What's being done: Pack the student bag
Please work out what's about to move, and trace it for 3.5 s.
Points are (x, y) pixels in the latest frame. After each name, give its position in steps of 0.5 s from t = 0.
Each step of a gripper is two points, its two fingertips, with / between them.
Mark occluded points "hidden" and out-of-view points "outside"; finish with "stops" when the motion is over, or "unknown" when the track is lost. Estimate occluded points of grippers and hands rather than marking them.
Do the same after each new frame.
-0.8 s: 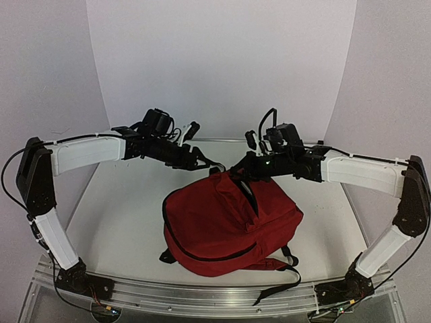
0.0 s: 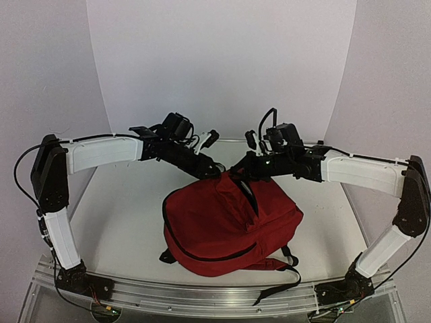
red backpack: (230, 225) (230, 225) (230, 225) (227, 220) (221, 214) (212, 208) (196, 198) (176, 189)
left gripper: (222, 172)/(218, 177) (221, 173)/(218, 178) (221, 168)/(216, 177) (211, 164)/(206, 171) (204, 161)/(199, 167) (195, 158)/(191, 163) (175, 152)/(173, 156) (154, 144)/(152, 147)
right gripper: (228, 171)/(230, 176) (228, 171)/(230, 176) (228, 170)/(230, 174) (234, 175)/(236, 178) (243, 185)/(244, 188) (247, 192)/(249, 195) (252, 171)/(256, 176) (277, 156)/(288, 165)

